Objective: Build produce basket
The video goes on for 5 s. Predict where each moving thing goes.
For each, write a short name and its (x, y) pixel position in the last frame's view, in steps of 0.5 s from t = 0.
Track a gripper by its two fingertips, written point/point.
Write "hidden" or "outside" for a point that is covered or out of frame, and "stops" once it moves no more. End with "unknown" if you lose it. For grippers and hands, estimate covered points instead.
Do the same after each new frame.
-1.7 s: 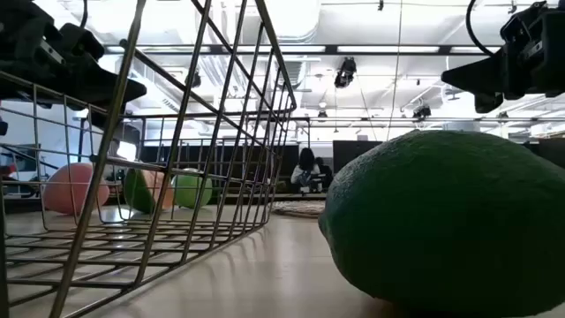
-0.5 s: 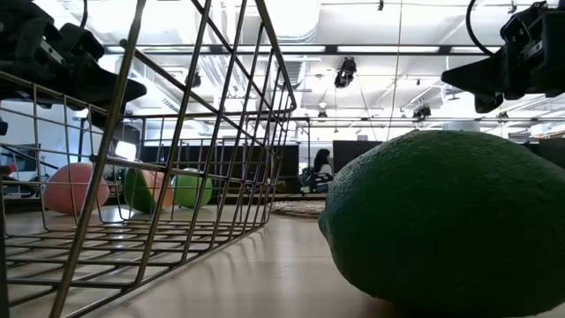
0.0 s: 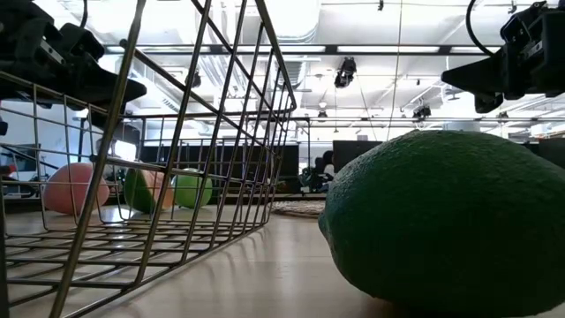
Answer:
wire basket: (132, 163) (132, 163) (132, 163) (132, 163) (132, 163) (166, 150) (223, 128) (315, 121) (361, 159) (385, 161) (393, 161)
green lime: (450, 223) (450, 223) (450, 223) (450, 223) (450, 223) hidden hidden hidden (563, 211) stops
orange persimmon: hidden hidden hidden hidden hidden hidden (494, 192) (525, 193) stops
robot's left gripper: (146, 105)/(146, 105) (151, 90)/(151, 90) (148, 38)/(148, 38) (169, 52)/(165, 45) (192, 116)/(172, 92) (195, 180)/(182, 173) (208, 144)/(208, 144) (269, 106)/(269, 106) (310, 147)/(310, 147) (334, 150)/(334, 150) (336, 150)/(340, 147)

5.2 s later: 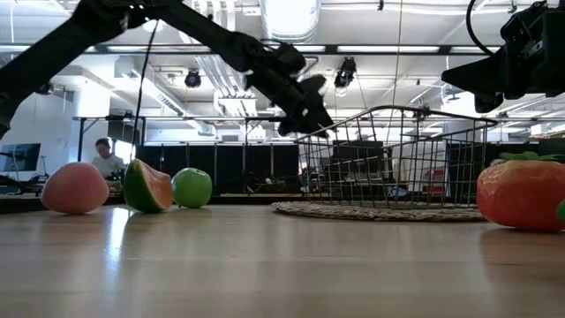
watermelon slice: (147, 186) (147, 186) (147, 186) (147, 186) (147, 186) (147, 186) (147, 186) (164, 165) (192, 129) (219, 93) (287, 89)
robot's left gripper: (326, 134)/(333, 127) (277, 66)/(281, 59) (233, 42)/(227, 29) (216, 95)/(220, 92) (204, 108)/(214, 108) (183, 118)/(192, 120) (154, 126)/(165, 126) (139, 168)/(158, 172) (146, 200)/(157, 205) (185, 160)/(192, 155) (333, 43)/(339, 32)
robot's right gripper: (445, 84)/(445, 84) (445, 84)/(445, 84) (445, 84)/(445, 84) (444, 74)/(444, 74) (440, 41)/(440, 41) (410, 20)/(403, 32) (396, 20)/(387, 35) outside/(415, 7) outside outside/(471, 3) outside

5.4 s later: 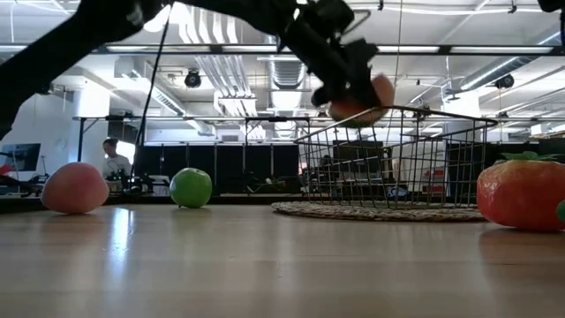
watermelon slice: (362, 103) (361, 144) (363, 153) (363, 161) (363, 178) stops
orange persimmon: (527, 193) (527, 193) (527, 193) (527, 193) (527, 193) (527, 193) (527, 193) (527, 193) (526, 193) (526, 193) (513, 162)
robot's left gripper: (370, 116)/(378, 111) (371, 159)/(381, 156) (370, 168)/(381, 166) (367, 171)/(380, 169) (364, 155)/(378, 152) (334, 73)/(343, 65) (280, 92)/(287, 90) (245, 126)/(251, 123) (239, 135)/(244, 134) stops
robot's right gripper: outside outside outside outside outside outside/(542, 26) (562, 47)/(520, 79) (524, 86)/(500, 112) (508, 142)/(500, 151) (513, 183)/(508, 178) (519, 183)/(509, 178)

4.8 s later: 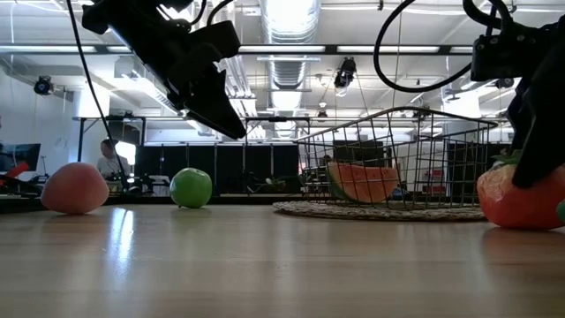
orange persimmon: (525, 193) (495, 115) (382, 60) (390, 164) (386, 181) (387, 179) (388, 184) stops
robot's right gripper: (518, 189)/(510, 182) (502, 110)/(483, 125) (373, 60)/(377, 57) (379, 154)/(388, 153) (373, 161)/(386, 158) (373, 160)/(388, 153) (373, 162)/(388, 156) (372, 151)/(387, 144) (396, 68)/(405, 73) outside outside

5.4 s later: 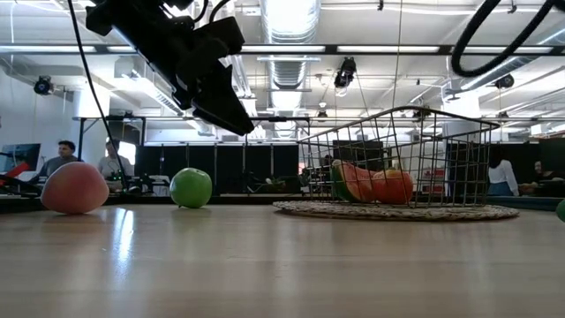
watermelon slice: (356, 182) (356, 182) (356, 182) (356, 182) (353, 182) (344, 182) stops
red apple: hidden hidden (507, 69) (395, 103) (366, 164) (355, 176) (362, 184) stops
robot's left gripper: (245, 133)/(251, 131) (246, 132)/(252, 130) (252, 126)/(258, 123) (252, 126)/(258, 123) (251, 127)/(258, 124) (251, 127)/(257, 124) (251, 127)/(257, 124) (251, 127)/(257, 124) (251, 127)/(257, 124) (239, 134)/(245, 133) (161, 150)/(170, 155)
robot's right gripper: outside outside (465, 2)/(450, 24) (374, 93)/(385, 105) (347, 143)/(358, 153) (330, 145)/(342, 155) (329, 128)/(342, 138) (366, 71)/(374, 80) (498, 21)/(455, 64) outside/(532, 84) outside/(522, 105)

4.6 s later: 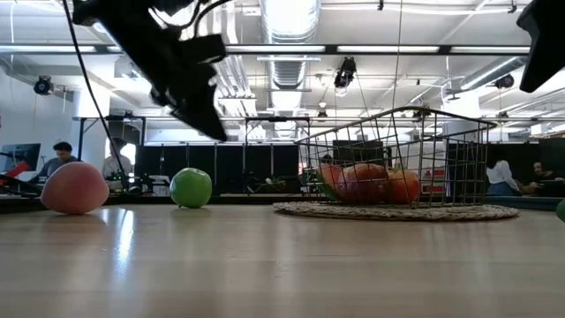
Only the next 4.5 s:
pink peach: (75, 189) (75, 189) (83, 188) (103, 187) (123, 186) (155, 185) (205, 187) (256, 188) (262, 189) (262, 190)
robot's left gripper: (216, 137)/(225, 140) (145, 153)/(152, 158) (77, 159)/(80, 165) (82, 178)/(88, 185) (118, 192)/(126, 198) (128, 205)/(137, 212) (186, 184)/(204, 185) (244, 157)/(266, 157) (255, 165)/(276, 167) (254, 188)/(278, 189)
robot's right gripper: outside/(530, 87) outside/(522, 108) (550, 110)/(506, 100) (541, 109)/(501, 98) (536, 108)/(497, 96) (535, 115)/(498, 101) (536, 118)/(499, 104) (525, 115)/(492, 100) (522, 114)/(490, 99) (520, 113)/(489, 98)

